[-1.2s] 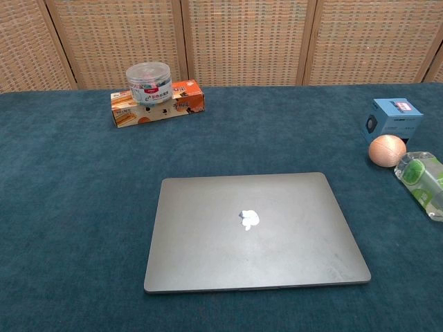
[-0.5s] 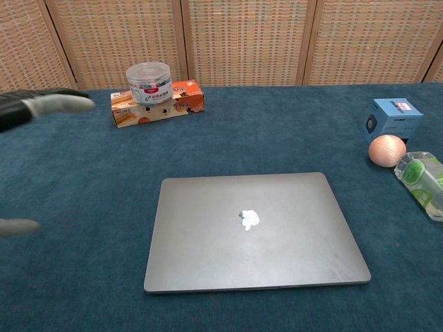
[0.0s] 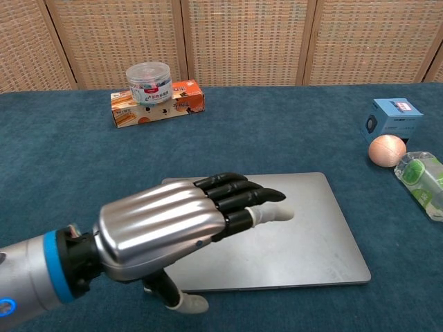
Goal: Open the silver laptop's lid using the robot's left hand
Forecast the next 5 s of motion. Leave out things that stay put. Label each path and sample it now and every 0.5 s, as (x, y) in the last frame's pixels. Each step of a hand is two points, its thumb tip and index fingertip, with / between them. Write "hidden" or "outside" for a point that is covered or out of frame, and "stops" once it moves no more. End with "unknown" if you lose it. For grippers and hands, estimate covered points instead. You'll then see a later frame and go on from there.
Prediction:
silver laptop: (251, 233) (251, 233) (251, 233) (251, 233) (251, 233) (252, 217) (245, 195) (240, 182) (237, 183) stops
left robot hand: (207, 305)/(293, 214) (242, 298)/(326, 222) (262, 295)/(343, 221) (272, 294)/(351, 222) (276, 295)/(350, 221) (283, 255)/(342, 203) (265, 207)/(317, 156) (250, 166)/(291, 117) (246, 156)/(288, 109) (244, 152)/(287, 105) (243, 149)/(285, 102)
right robot hand: outside outside outside outside outside outside outside outside outside (399, 174)/(343, 184) (354, 201)/(312, 213)

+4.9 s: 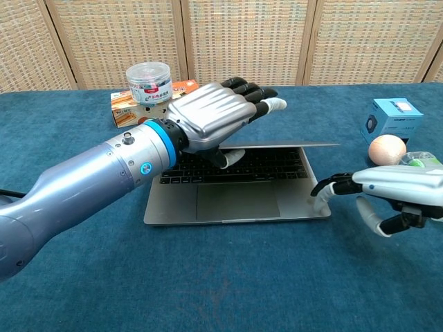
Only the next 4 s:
silver laptop: (237, 184) (236, 174) (236, 158) (234, 141) (232, 134) stops
left robot hand: (244, 151)/(286, 104) (238, 133)/(281, 87) (231, 108)/(272, 61) (220, 75)/(257, 28) (211, 53)/(243, 8) (197, 44)/(225, 1) (193, 41)/(217, 0) outside (24, 12)/(48, 0)
right robot hand: (359, 199)/(316, 210) (349, 206)/(309, 219) (350, 209)/(310, 222) (350, 208)/(310, 222) (350, 209)/(310, 223) (349, 209)/(309, 223) (358, 182)/(315, 195) (372, 145)/(323, 155) outside

